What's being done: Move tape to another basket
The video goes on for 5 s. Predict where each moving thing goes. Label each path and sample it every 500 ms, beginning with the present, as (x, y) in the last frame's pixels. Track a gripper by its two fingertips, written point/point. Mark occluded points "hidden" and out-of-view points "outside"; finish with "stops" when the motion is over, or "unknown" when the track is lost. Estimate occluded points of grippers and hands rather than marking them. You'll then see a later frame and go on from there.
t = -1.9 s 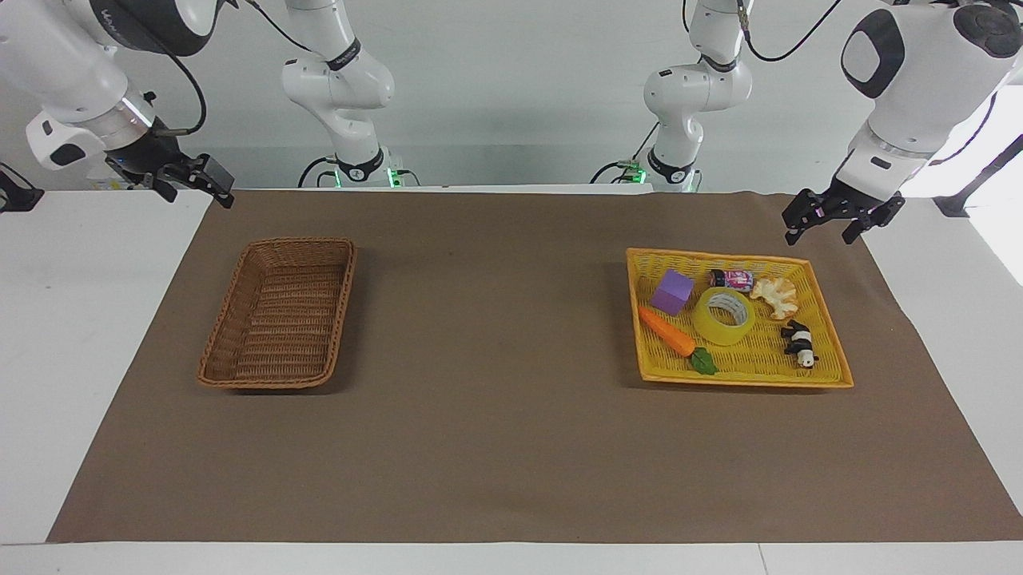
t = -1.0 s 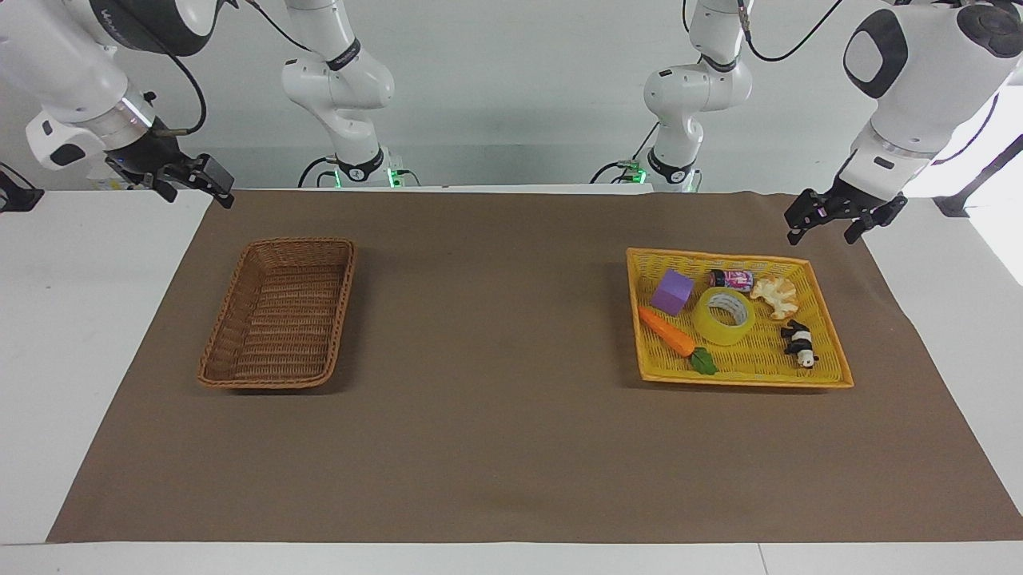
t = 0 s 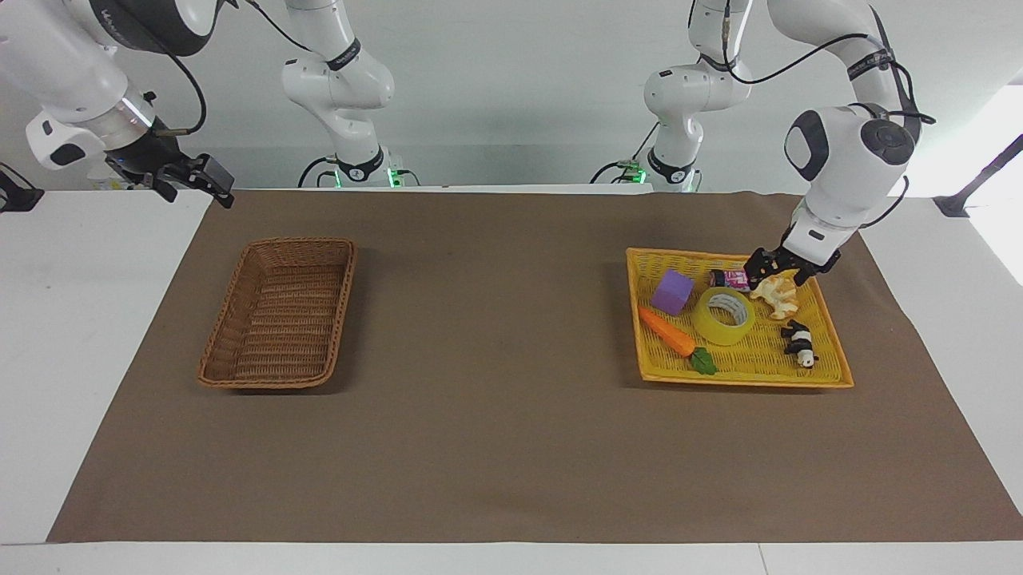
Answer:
yellow tape roll: (723, 316) (723, 316) (723, 316) (723, 316) (723, 317) (728, 316) (688, 289) (555, 242) (530, 230) stops
robot's left gripper: (755, 286)/(798, 282) (746, 301)/(784, 295) (740, 317)/(772, 311) (737, 319)/(752, 315) (732, 320)/(744, 317) (748, 320)/(757, 318) (677, 292)/(686, 290) (562, 248)/(572, 248) (543, 240)/(552, 240) stops
robot's right gripper: (175, 197)/(228, 203) (175, 197)/(228, 203) (175, 197)/(228, 203) (175, 197)/(228, 203) (175, 197)/(228, 203) (175, 197)/(228, 203) (169, 195)/(221, 201) (222, 201)/(268, 191) (296, 197)/(327, 168) (396, 216)/(426, 185) (458, 226)/(487, 200)

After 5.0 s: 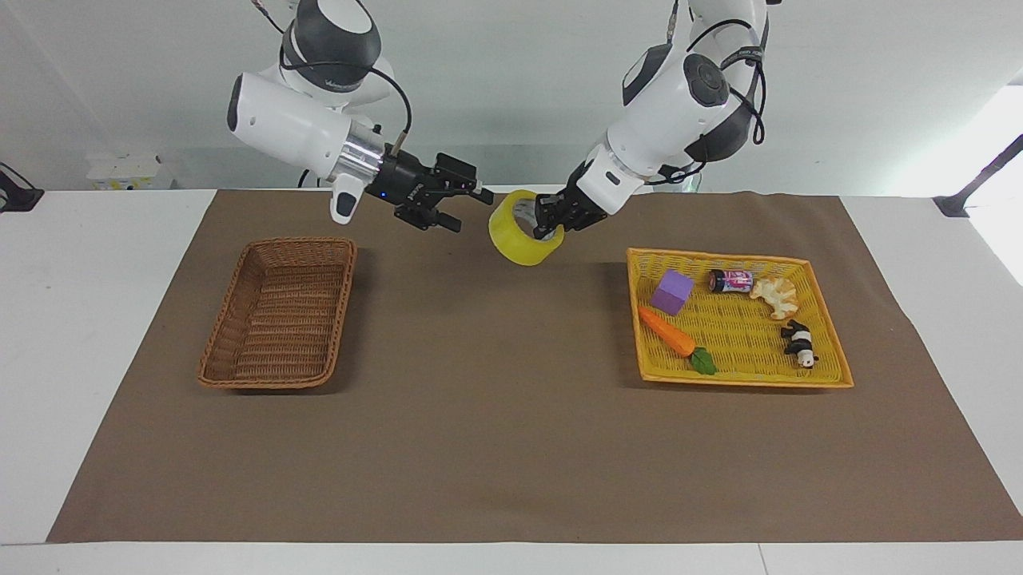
yellow tape roll: (526, 228) (525, 226) (522, 223) (521, 218) (521, 216) (518, 225) (482, 231) (383, 236) (313, 255) (295, 277) (294, 285)
robot's left gripper: (538, 237)/(548, 238) (536, 236)/(546, 236) (533, 232)/(543, 233) (534, 227)/(543, 228) (534, 226)/(544, 227) (535, 210)/(565, 212) (621, 219)/(661, 212) (768, 246)/(805, 227) (843, 238)/(885, 225) stops
robot's right gripper: (461, 226)/(491, 200) (475, 226)/(506, 202) (483, 225)/(515, 201) (489, 224)/(514, 206) (495, 221)/(513, 208) (494, 223)/(512, 210) (460, 226)/(478, 213) (362, 233)/(376, 218) (282, 246)/(296, 231) (278, 276)/(289, 262) (274, 286)/(286, 271)

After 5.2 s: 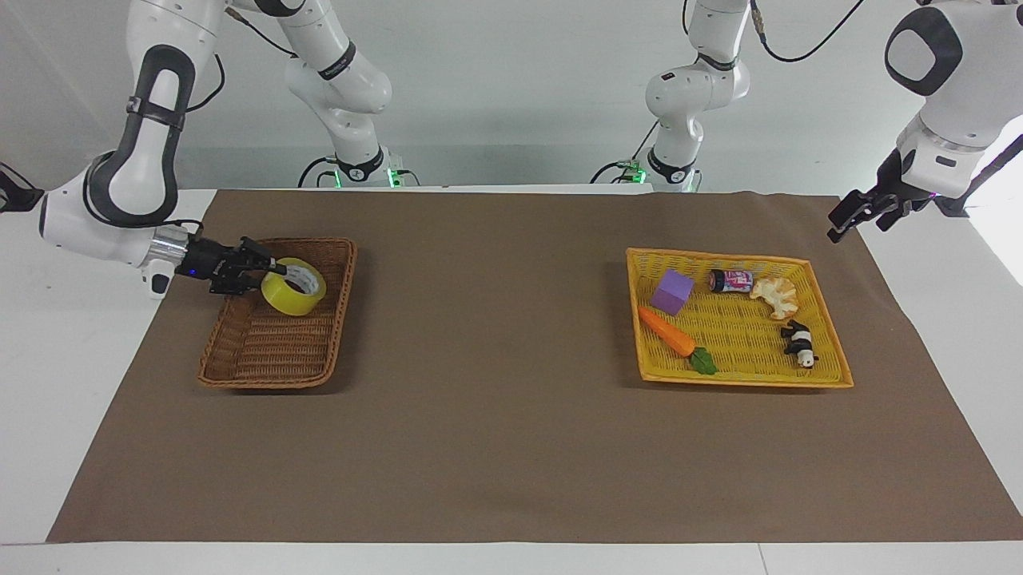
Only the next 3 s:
robot's left gripper: (836, 238)/(881, 227) (805, 240)/(854, 233) stops
robot's right gripper: (273, 287)/(286, 272) (261, 293)/(279, 274) (224, 300)/(258, 272) (209, 271)/(256, 248) (190, 196)/(245, 192) (174, 192)/(230, 192) (180, 198)/(235, 198)

